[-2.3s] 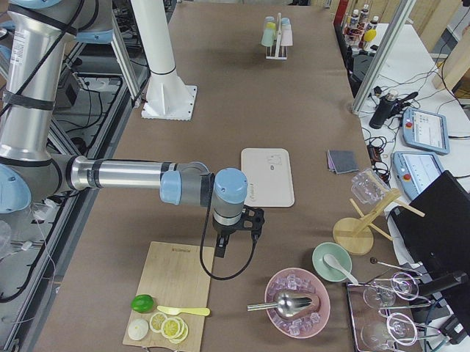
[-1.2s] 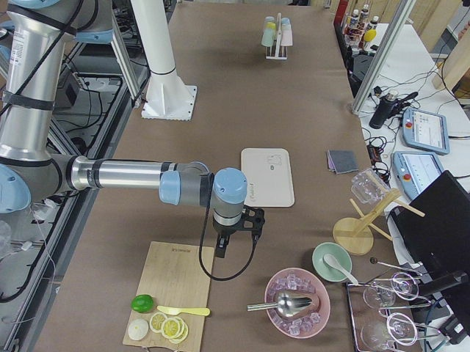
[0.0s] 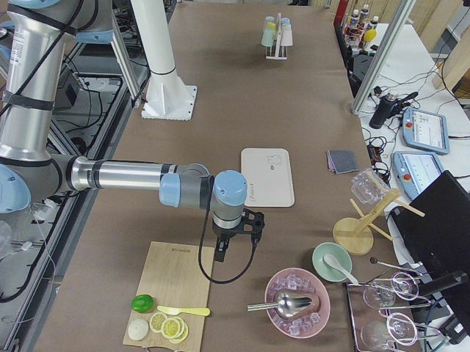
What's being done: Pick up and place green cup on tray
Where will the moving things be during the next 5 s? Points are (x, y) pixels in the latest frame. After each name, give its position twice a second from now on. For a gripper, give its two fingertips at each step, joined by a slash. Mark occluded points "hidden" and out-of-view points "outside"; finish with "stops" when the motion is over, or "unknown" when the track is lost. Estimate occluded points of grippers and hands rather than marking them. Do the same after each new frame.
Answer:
cream rectangular tray: (267, 177) (267, 177) (267, 177) (267, 177) (267, 177) (267, 177) (267, 177) (268, 176) (268, 176) (269, 175) (266, 156)
robot's left gripper: outside/(266, 3) outside/(268, 6) (268, 0)/(263, 8) outside/(254, 4) (252, 3)/(243, 10) (254, 14)/(242, 22) (251, 24)/(238, 31) (245, 30)/(234, 35) (246, 33)/(237, 34) (247, 36)/(241, 33) (247, 39)/(241, 35)
robot's right gripper: (227, 232)/(221, 257) (231, 231)/(226, 256) (234, 229)/(229, 254) (239, 213)/(236, 237) (254, 208)/(253, 230) (265, 200)/(264, 221) (265, 197)/(265, 216) (265, 200)/(265, 213) (265, 204)/(265, 209) (266, 204)/(266, 205) (269, 188)/(269, 189)

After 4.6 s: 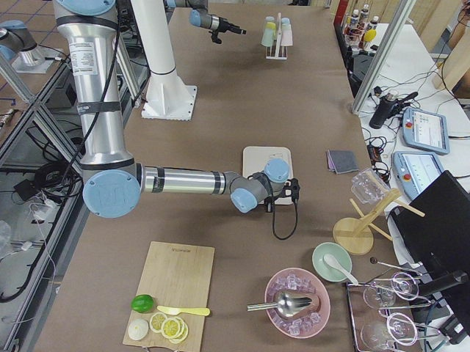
cream rectangular tray: (269, 175) (266, 154) (262, 130) (258, 104) (258, 97) (260, 100) stops
robot's left gripper: (247, 36)/(241, 33) (247, 40)/(241, 35) (249, 41)/(244, 36) (250, 42)/(247, 35) (251, 43)/(248, 35) (253, 43)/(251, 36) (259, 41)/(255, 34) (262, 43)/(259, 35) stops
robot's right gripper: (266, 203)/(266, 204) (269, 186)/(269, 186) (261, 145)/(261, 146) (255, 118)/(255, 119) (257, 115)/(257, 115) (260, 116)/(260, 117) (267, 124)/(267, 131) (283, 141)/(286, 158) (271, 192)/(280, 214) (239, 224)/(241, 251) (234, 236)/(233, 264)

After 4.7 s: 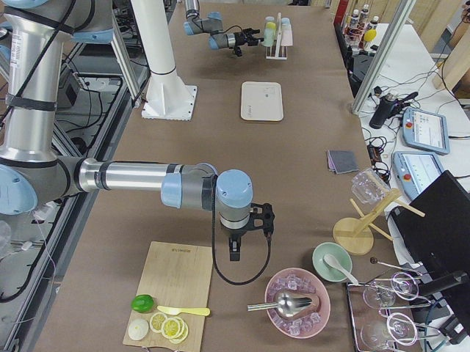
robot's left gripper: (265, 43)/(261, 35) (266, 43)/(262, 36) (267, 42)/(263, 35) (269, 41)/(264, 34) (270, 42)/(265, 36) (271, 42)/(266, 35) (272, 41)/(267, 35) (272, 40)/(269, 35) (273, 39)/(269, 35) stops
robot's right gripper: (235, 228)/(235, 255) (234, 238)/(234, 265) (237, 236)/(235, 263) (240, 230)/(235, 257) (243, 228)/(239, 254) (246, 225)/(242, 251) stops

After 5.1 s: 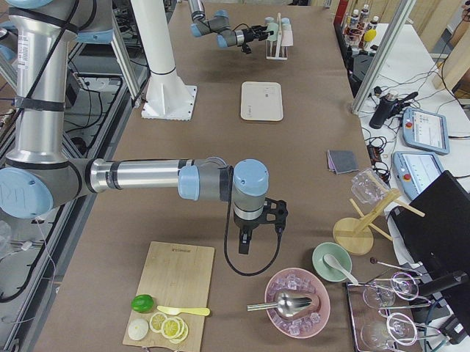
pale green cup: (272, 32) (274, 25) (275, 19) (274, 17) (274, 15) (271, 20) (267, 26) (262, 38) (260, 45) (264, 55) (269, 68)
robot's left gripper: (274, 36)/(270, 31) (277, 31)/(273, 27) (277, 23)/(273, 18) (278, 14)/(274, 11) (278, 14)/(274, 15) (276, 17)/(271, 23) (273, 24)/(265, 33) (266, 39)/(258, 46) (265, 45)/(257, 52) (265, 50)/(256, 56) (270, 64)/(262, 69)

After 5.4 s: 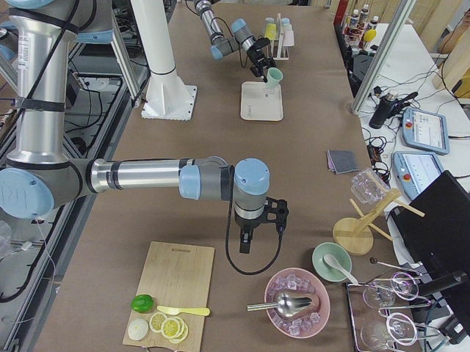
pale green cup: (273, 78) (270, 84) (267, 90) (265, 91) (262, 91) (261, 91) stops
robot's left gripper: (277, 79)/(268, 84) (276, 87)/(268, 91) (271, 92)/(263, 96) (270, 93)/(262, 97) (267, 93)/(258, 97) (265, 93)/(257, 97) (265, 93)/(257, 97) (266, 88)/(254, 93) (262, 76)/(249, 81) (262, 60)/(250, 65) (276, 40)/(265, 47)

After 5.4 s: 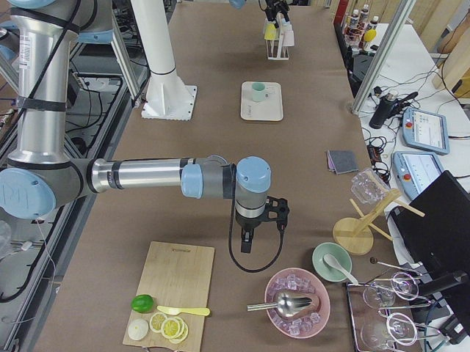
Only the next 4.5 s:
robot's left gripper: (288, 26)/(278, 32) (298, 4)/(291, 7) outside outside outside outside outside/(273, 2) stops

